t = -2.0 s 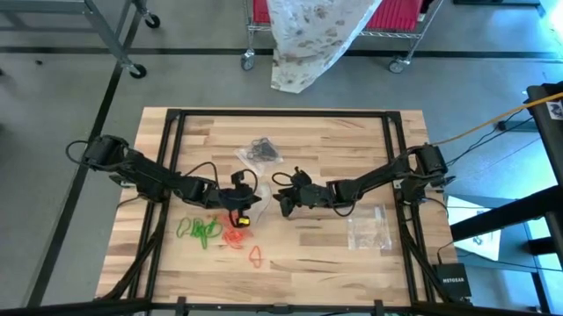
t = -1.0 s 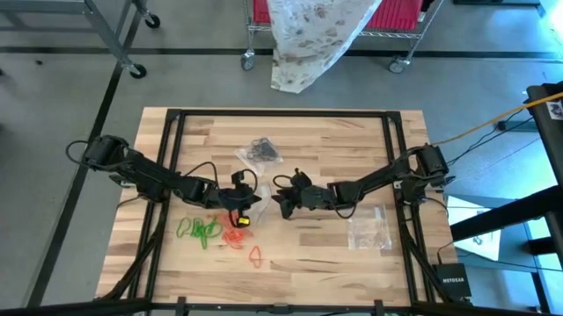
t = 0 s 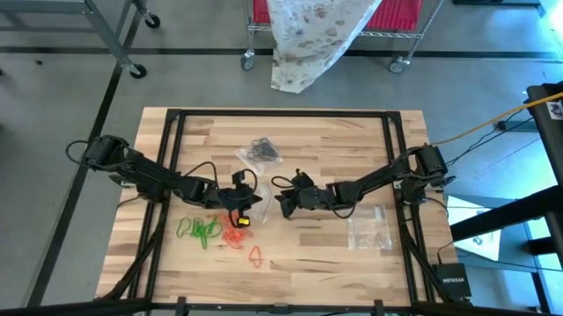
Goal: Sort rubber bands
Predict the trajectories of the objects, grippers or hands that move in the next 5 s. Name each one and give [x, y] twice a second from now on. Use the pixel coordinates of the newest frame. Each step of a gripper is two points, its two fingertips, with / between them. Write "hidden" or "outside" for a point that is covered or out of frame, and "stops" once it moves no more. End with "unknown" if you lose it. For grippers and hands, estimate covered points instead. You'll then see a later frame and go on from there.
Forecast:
robot's left gripper: [262, 200]/[262, 200] [262, 200]/[262, 200] [262, 200]/[262, 200] [262, 200]/[262, 200] [262, 200]/[262, 200] [262, 202]/[262, 202] [253, 205]/[253, 205] [248, 203]/[248, 203] stops
robot's right gripper: [276, 196]/[281, 192] [275, 195]/[280, 191] [275, 197]/[279, 193] [278, 195]/[284, 192] [276, 195]/[281, 192] [277, 202]/[281, 196] [276, 221]/[277, 212] [277, 211]/[277, 201] [263, 206]/[269, 186] [261, 213]/[266, 188] [263, 204]/[270, 180]

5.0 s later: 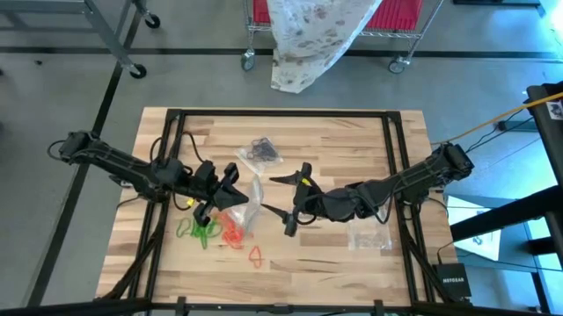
clear zip bag: [243, 207] [241, 199] [242, 198] [244, 197] [245, 197] [248, 200] [249, 202] [249, 205] [249, 204] [249, 202] [254, 186]
robot's left gripper: [248, 201]/[248, 201] [247, 194]/[247, 194] [248, 195]/[248, 195] [248, 195]/[248, 195] [250, 190]/[250, 191] [248, 193]/[244, 203] [248, 194]/[244, 204] [256, 194]/[253, 204] [257, 194]/[255, 204] [258, 193]/[257, 200] [258, 177]/[258, 177]
robot's right gripper: [263, 204]/[270, 180] [262, 205]/[269, 181] [255, 210]/[261, 185] [257, 203]/[260, 188] [259, 196]/[259, 195] [259, 200]/[259, 200] [262, 197]/[262, 197] [260, 200]/[260, 200] [259, 201]/[259, 201] [259, 201]/[259, 200] [259, 180]/[259, 180]

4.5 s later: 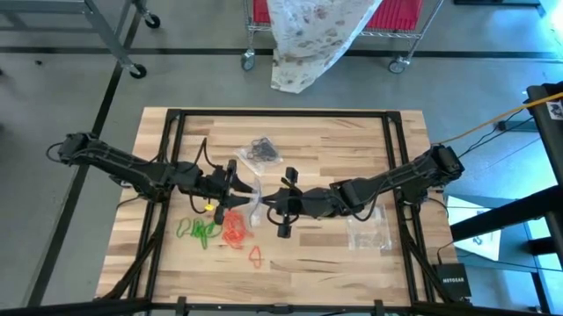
clear zip bag: [249, 202] [254, 186] [260, 170] [262, 183] [255, 195] [254, 197] [256, 177] [252, 167] [251, 174] stops
robot's left gripper: [258, 193]/[257, 200] [258, 177]/[258, 177] [253, 162]/[253, 162] [246, 176]/[246, 176] [242, 190]/[241, 200] [254, 193]/[253, 205] [257, 179]/[257, 179] [244, 163]/[244, 163] [245, 180]/[245, 180] stops
robot's right gripper: [259, 201]/[259, 200] [259, 180]/[259, 180] [273, 165]/[273, 165] [268, 183]/[268, 183] [262, 195]/[262, 195] [261, 197]/[261, 197] [258, 192]/[258, 192] [272, 187]/[272, 187] [268, 200]/[268, 200] [261, 193]/[265, 185] [255, 186]/[260, 178]

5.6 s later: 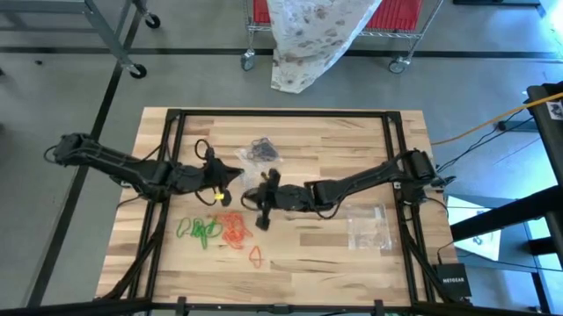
robot's left gripper: [244, 169]/[244, 169] [247, 172]/[247, 172] [246, 182]/[246, 182] stops
robot's right gripper: [244, 200]/[244, 200] [251, 219]/[251, 219] [255, 201]/[256, 196] [251, 190]/[256, 175] stops

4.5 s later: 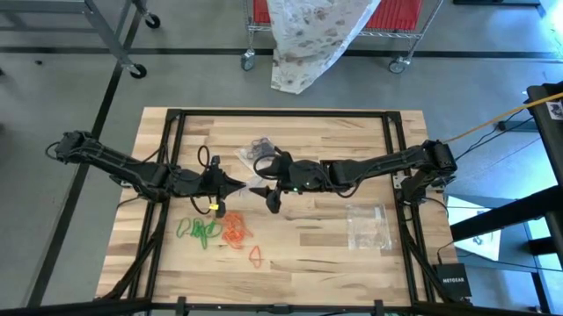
clear zip bag: [255, 184] [255, 184] [254, 184] [253, 182] [254, 180] [251, 176] [247, 172] [243, 167] [244, 175] [249, 191] [253, 207]
robot's left gripper: [246, 185]/[246, 185] [246, 185]/[246, 185] [246, 185]/[246, 185] [247, 185]/[247, 185] [250, 181]/[250, 181] [250, 181]/[250, 181] [250, 184]/[250, 184] [239, 169]/[239, 169] [237, 172]/[237, 172] [245, 196]/[245, 196] [249, 191]/[248, 198]
robot's right gripper: [251, 189]/[257, 173] [250, 188]/[256, 173] [258, 191]/[261, 174] [288, 196]/[291, 178] [261, 204]/[266, 185] [258, 188]/[266, 170] [257, 182]/[260, 174] [247, 170]/[247, 169] [250, 168]/[250, 168] [258, 202]/[258, 202] [259, 207]/[259, 207]

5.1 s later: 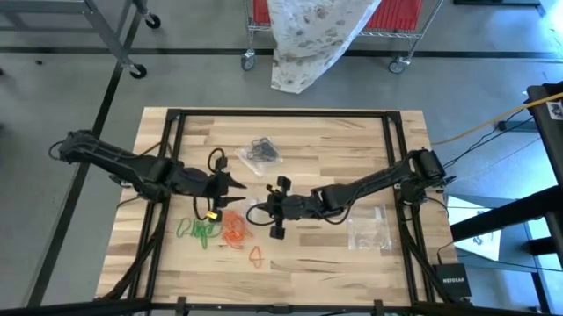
clear zip bag: [254, 211] [253, 212] [252, 214] [252, 214] [252, 215] [255, 199] [256, 183] [252, 179] [252, 180] [250, 186] [250, 206]
robot's left gripper: [247, 188]/[246, 197] [254, 204]/[252, 214] [264, 195]/[263, 206] [244, 195]/[242, 205] [253, 198]/[251, 207] [252, 197]/[252, 197] [249, 173]/[249, 173] [249, 171]/[249, 171] [250, 173]/[250, 173] [248, 180]/[248, 180] [243, 197]/[243, 197]
robot's right gripper: [258, 207]/[258, 207] [254, 208]/[254, 208] [254, 209]/[254, 209] [254, 209]/[254, 209] [254, 209]/[254, 209] [257, 201]/[257, 200] [256, 195]/[260, 185] [252, 183]/[258, 175] [256, 179]/[261, 172] [257, 177]/[257, 177] [259, 201]/[259, 201]

